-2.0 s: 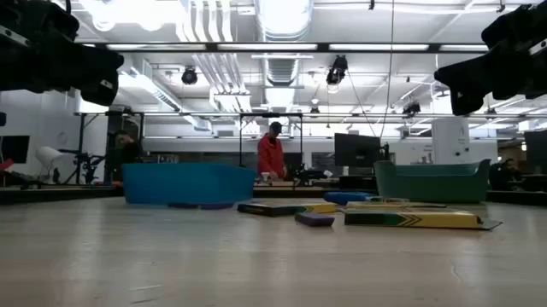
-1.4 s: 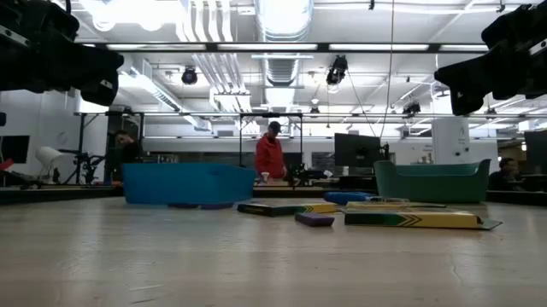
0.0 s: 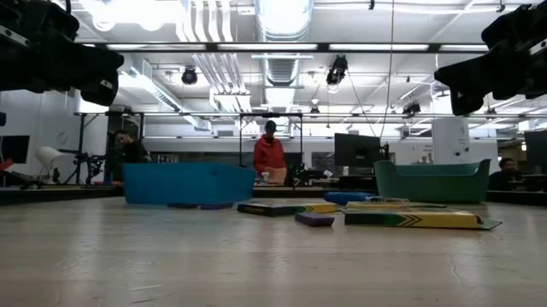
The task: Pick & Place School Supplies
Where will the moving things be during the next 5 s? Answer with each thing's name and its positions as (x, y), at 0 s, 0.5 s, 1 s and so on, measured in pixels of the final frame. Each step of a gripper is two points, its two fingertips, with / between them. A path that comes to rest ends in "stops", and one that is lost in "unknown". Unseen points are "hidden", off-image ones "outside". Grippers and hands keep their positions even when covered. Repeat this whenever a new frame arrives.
robot's right gripper: (438, 74)/(436, 76) (438, 74)/(436, 76) (438, 74)/(436, 76) (438, 74)/(436, 76) (438, 74)/(436, 76) (438, 74)/(436, 76) (438, 74)/(436, 76) (438, 74)/(436, 76) (438, 74)/(436, 76) (438, 74)/(436, 76) (435, 54)/(433, 57)

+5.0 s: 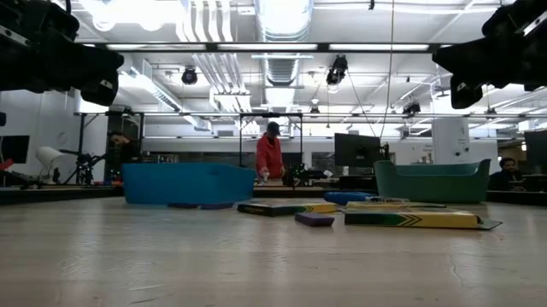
robot's right gripper: (435, 54)/(433, 57) (431, 84)/(429, 86) (418, 109)/(417, 110) (408, 92)/(408, 92) (372, 79)/(372, 79) (352, 109)/(352, 109) (352, 130)/(358, 132) (353, 149)/(365, 150) (346, 176)/(357, 174) (350, 192)/(361, 189) (361, 202)/(369, 200)

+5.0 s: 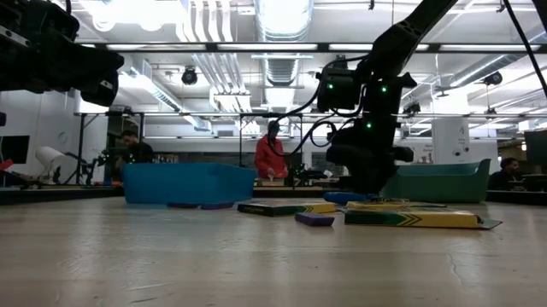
blue-handled scissors: (363, 199) (365, 199) (372, 169) (380, 140) (397, 107) (424, 114) (422, 138) (425, 149) (431, 165) hidden hidden
robot's right gripper: (361, 202)/(369, 200) (363, 206)/(367, 205) (361, 203)/(364, 202) (349, 161)/(352, 161) (387, 111)/(389, 112) (415, 121)/(417, 120) (411, 143)/(413, 142) (409, 150)/(410, 150) (413, 168)/(415, 168) (420, 187)/(422, 186) (420, 193)/(423, 193)

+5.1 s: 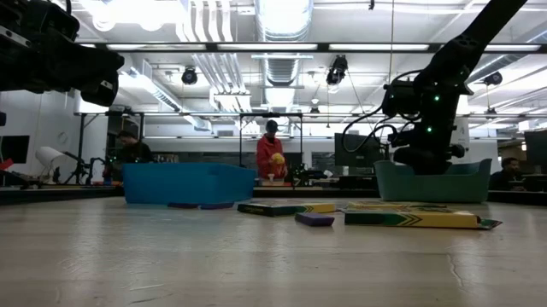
robot's right gripper: (420, 194)/(423, 192) (408, 177)/(413, 176) (405, 124)/(412, 126) (419, 114)/(427, 118) (465, 130)/(480, 134) (530, 126)/outside outside outside outside outside outside

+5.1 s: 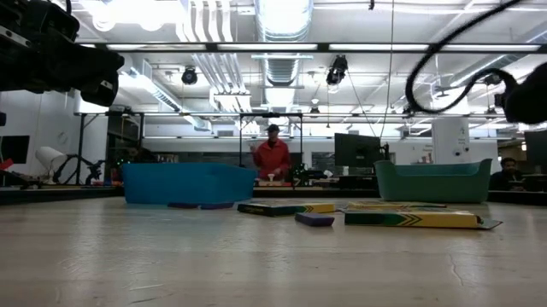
blue-handled scissors: hidden (544, 111) (487, 87) (451, 103) (434, 123) (434, 141) (437, 159) (437, 169) (436, 172) (435, 176) hidden
robot's right gripper: outside (533, 116)/(537, 117) (451, 94)/(452, 93) (415, 106)/(416, 105) (407, 126)/(407, 126) (408, 147)/(409, 146) (415, 165)/(417, 165) (418, 179)/(420, 179) (419, 182)/(423, 182) (411, 173)/(416, 172) (409, 171)/(415, 170)

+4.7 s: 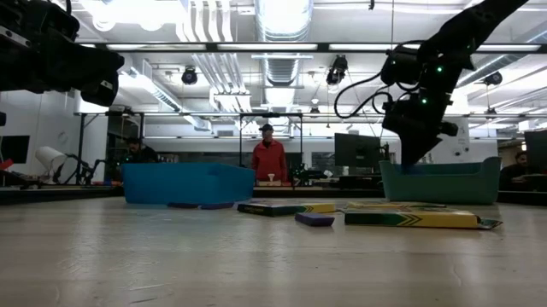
robot's left gripper: (120, 69)/(116, 66) (120, 69)/(116, 66) (120, 69)/(116, 66) (120, 69)/(116, 66) (120, 69)/(116, 66) (120, 69)/(116, 66) (120, 69)/(116, 66) (120, 69)/(116, 66) (120, 69)/(116, 66) (120, 56)/(116, 52) (124, 88)/(120, 85)
robot's right gripper: (403, 165)/(408, 165) (404, 162)/(411, 162) (388, 98)/(393, 103) (398, 57)/(400, 61) (418, 32)/(419, 38) (411, 47)/(412, 51) (388, 30)/(392, 36) (354, 20)/(357, 25) (341, 25)/(343, 30) (314, 74)/(316, 76) (299, 98)/(301, 99)

